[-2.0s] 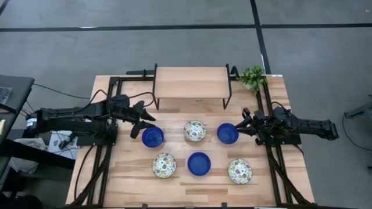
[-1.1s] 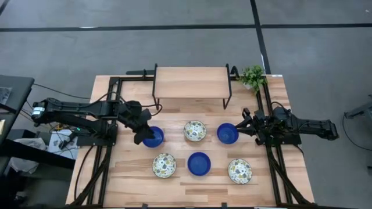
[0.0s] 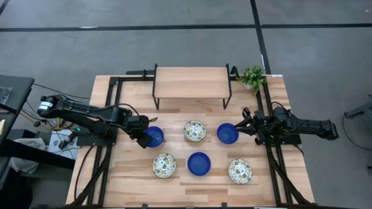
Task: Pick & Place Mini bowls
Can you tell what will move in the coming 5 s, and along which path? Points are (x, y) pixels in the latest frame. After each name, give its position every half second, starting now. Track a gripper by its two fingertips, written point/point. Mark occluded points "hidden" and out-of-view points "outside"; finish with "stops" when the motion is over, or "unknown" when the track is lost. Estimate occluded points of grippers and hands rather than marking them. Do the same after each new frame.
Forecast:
blue mini bowl: (153, 137) (153, 137) (153, 137) (153, 137) (153, 137) (153, 137) (154, 138) (155, 137) (163, 131) (177, 109) (181, 94)
robot's left gripper: (144, 139)/(146, 141) (140, 132)/(142, 134) (139, 132)/(145, 136) (143, 132)/(149, 137) (144, 132)/(149, 136) (145, 133)/(148, 135) (147, 134)/(147, 134) (145, 132)/(145, 132) (156, 124)/(156, 124) (175, 107)/(175, 107) (173, 67)/(173, 67)

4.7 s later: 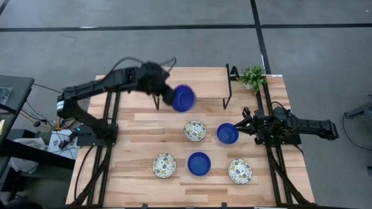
blue mini bowl: (183, 98) (180, 92) (176, 85) (173, 79) stops
robot's left gripper: (176, 91)/(176, 91) (172, 60)/(172, 60) (166, 68)/(166, 68) (164, 75)/(164, 75) (162, 74)/(162, 74) (163, 76)/(163, 76) (162, 75)/(162, 75) (161, 75)/(162, 76) (160, 74)/(163, 75) (157, 69)/(160, 70) (163, 94)/(165, 96)

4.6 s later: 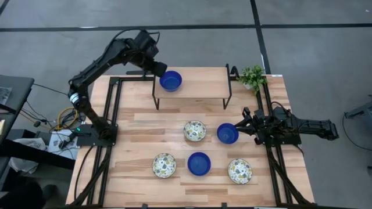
robot's left gripper: (158, 71)/(161, 72) (163, 98)/(165, 101) (171, 107)/(172, 110) (172, 116)/(172, 120) (162, 113)/(162, 116) (155, 115)/(155, 117) (155, 120)/(154, 123) (151, 123)/(150, 126) (148, 125)/(147, 128) (147, 129)/(145, 132) (147, 129)/(145, 132)
robot's right gripper: (235, 129)/(234, 126) (235, 129)/(234, 126) (238, 126)/(237, 124) (240, 120)/(238, 118) (239, 117)/(238, 116) (241, 113)/(240, 111) (241, 112)/(239, 110) (244, 110)/(243, 108) (236, 111)/(236, 109) (225, 118)/(225, 116) (222, 133)/(222, 131)

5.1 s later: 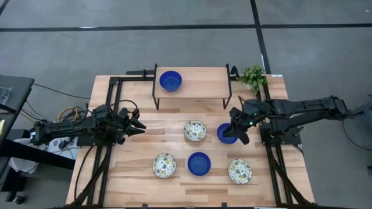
blue mini bowl: (228, 134) (228, 134) (228, 134) (228, 134) (228, 134) (228, 134) (228, 134) (227, 134) (227, 134) (222, 132) (209, 127)
robot's right gripper: (223, 137)/(223, 135) (223, 140)/(223, 138) (232, 135)/(233, 133) (233, 147)/(233, 144) (229, 151)/(228, 146) (228, 149)/(228, 142) (227, 148)/(227, 143) (227, 145)/(227, 145) (224, 145)/(224, 145) (223, 142)/(223, 142) (213, 137)/(213, 137)

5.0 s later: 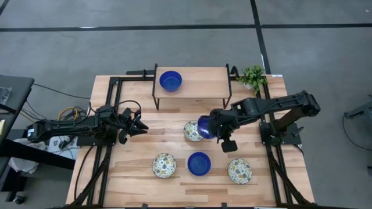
blue mini bowl: (209, 127) (199, 110) (189, 93) (180, 76) (172, 77) (171, 73) (171, 74) (170, 75) (170, 76) stops
robot's right gripper: (213, 137)/(213, 137) (203, 117)/(203, 117) (197, 103)/(197, 103) (183, 89)/(183, 89) (175, 88)/(175, 88) (177, 84)/(177, 84) (174, 84)/(174, 84) (176, 86)/(176, 86) (175, 87)/(175, 87) (174, 86)/(174, 86) (177, 86)/(176, 84)

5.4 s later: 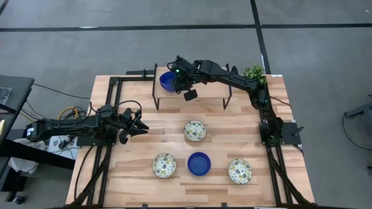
robot's left gripper: (150, 129)/(148, 132) (150, 129)/(148, 132) (150, 129)/(148, 132) (150, 129)/(148, 132) (150, 129)/(148, 133) (150, 129)/(148, 132) (150, 129)/(148, 132) (150, 129)/(148, 131) (154, 125)/(152, 128) (167, 125)/(166, 127) (176, 136)/(174, 138)
robot's right gripper: (178, 84)/(177, 81) (175, 83)/(174, 80) (175, 83)/(175, 83) (171, 81)/(171, 81) (188, 104)/(188, 104) (199, 93)/(199, 93) (215, 81)/(215, 81) (224, 96)/(224, 96) (242, 100)/(242, 100) (249, 107)/(249, 107) (244, 109)/(244, 109)

